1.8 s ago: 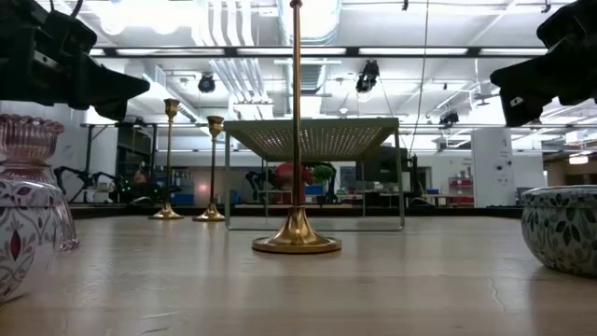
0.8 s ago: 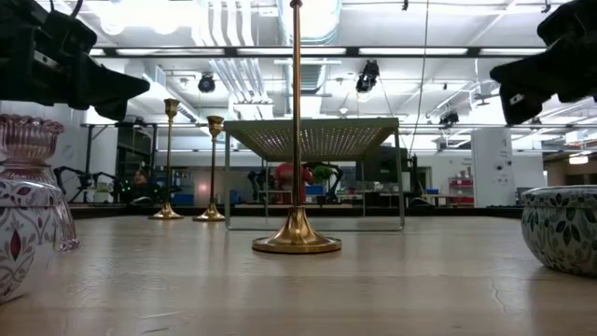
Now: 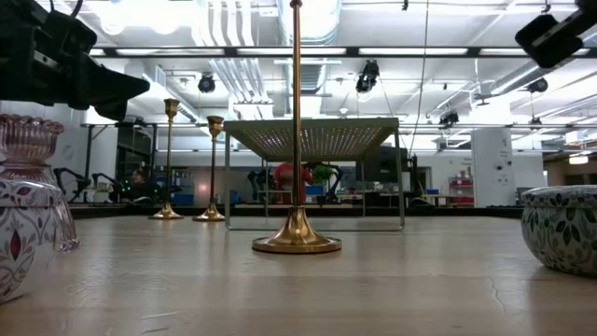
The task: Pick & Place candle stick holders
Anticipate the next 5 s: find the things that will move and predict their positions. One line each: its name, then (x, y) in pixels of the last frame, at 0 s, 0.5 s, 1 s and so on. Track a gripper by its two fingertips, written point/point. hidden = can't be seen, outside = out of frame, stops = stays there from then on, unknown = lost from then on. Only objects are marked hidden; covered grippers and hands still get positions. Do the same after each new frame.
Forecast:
pink ribbed glass candle holder: hidden hidden hidden hidden hidden hidden hidden (573, 60) (478, 51) (386, 58) (361, 93)
robot's right gripper: outside outside outside outside outside outside outside outside (469, 12)/(467, 13) (380, 35)/(380, 35) (360, 80)/(359, 80)

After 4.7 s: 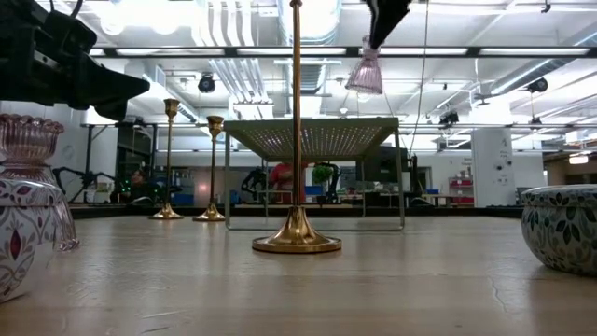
pink ribbed glass candle holder: (367, 66) (357, 110) (347, 126) stops
robot's right gripper: (373, 51)/(372, 50) (360, 95)/(359, 95) (348, 110)/(347, 110) (347, 114)/(346, 114) (347, 115)/(345, 113) (356, 94)/(354, 92) (371, 49)/(368, 55) (436, 10)/(421, 26) (577, 52)/(521, 81) outside/(562, 164) outside/(567, 201)

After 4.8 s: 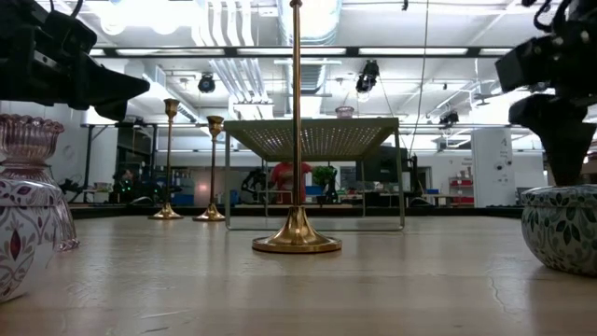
small round pink candle holder: hidden hidden hidden hidden hidden hidden (507, 113) (373, 23) (320, 58) (312, 118) (310, 128)
robot's right gripper: outside/(570, 191) outside/(566, 204) outside/(562, 207) outside/(553, 205) outside/(558, 207) outside/(560, 205) (523, 78)/(482, 98) (368, 2)/(364, 19) (319, 52)/(322, 61) (309, 110)/(310, 113) (305, 118)/(307, 119)

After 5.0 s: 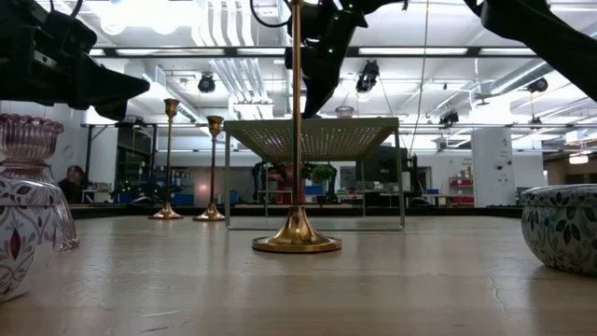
robot's left gripper: (147, 95)/(146, 95) (147, 95)/(146, 95) (147, 95)/(146, 95) (147, 95)/(146, 95) (147, 95)/(146, 95) (147, 95)/(146, 95) (147, 95)/(146, 95) (147, 95)/(146, 95) (151, 92)/(151, 91) (157, 35)/(156, 34) (187, 94)/(187, 91)
robot's right gripper: (305, 118)/(307, 119) (307, 133)/(309, 133) (308, 137)/(310, 134) (311, 125)/(312, 121) (328, 79)/(330, 80) (362, 17)/(360, 30) outside outside (503, 18)/(503, 18) (491, 47)/(491, 47) (478, 33)/(478, 33)

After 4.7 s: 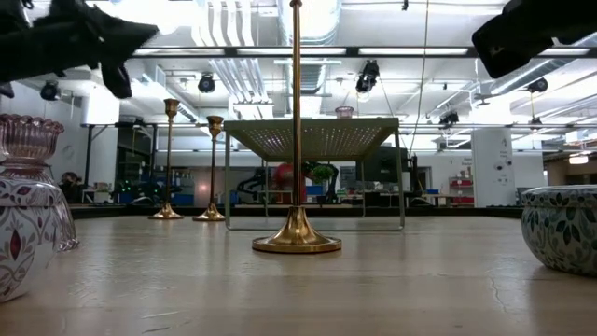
short brass candlestick: (213, 169) (213, 169) (213, 169) (213, 169) (214, 160) (215, 146) (221, 103) (253, 81) (267, 95) (273, 105) (276, 106)
robot's left gripper: (168, 46)/(167, 44) (194, 115)/(199, 110) (196, 141)/(212, 139) (208, 147)/(226, 148) (215, 147)/(221, 148) (221, 131)/(223, 131) (223, 78)/(224, 78) (253, 52)/(254, 52) (268, 80)/(269, 79) (275, 92)/(276, 91) (277, 91)/(279, 90)
robot's right gripper: (484, 39)/(484, 39) (478, 39)/(478, 39) (482, 59)/(482, 59) (484, 70)/(484, 70) (484, 73)/(484, 73) (481, 73)/(481, 73) stops

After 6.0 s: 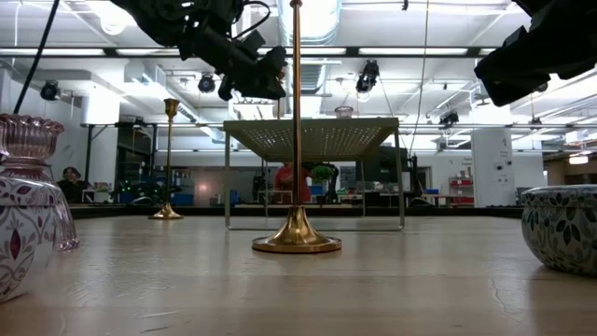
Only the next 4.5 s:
medium brass candlestick: (169, 160) (169, 160) (169, 160) (169, 160) (169, 160) (169, 160) (169, 160) (171, 160) (169, 158) (177, 147)
robot's left gripper: (277, 93)/(283, 91) (267, 90)/(278, 86) (228, 78)/(237, 74) (205, 80)/(212, 74) (148, 101)/(162, 102) (153, 115)/(168, 120) (158, 121)/(174, 125) (174, 123)/(185, 126) (180, 125)/(182, 125) (194, 118)/(195, 118)

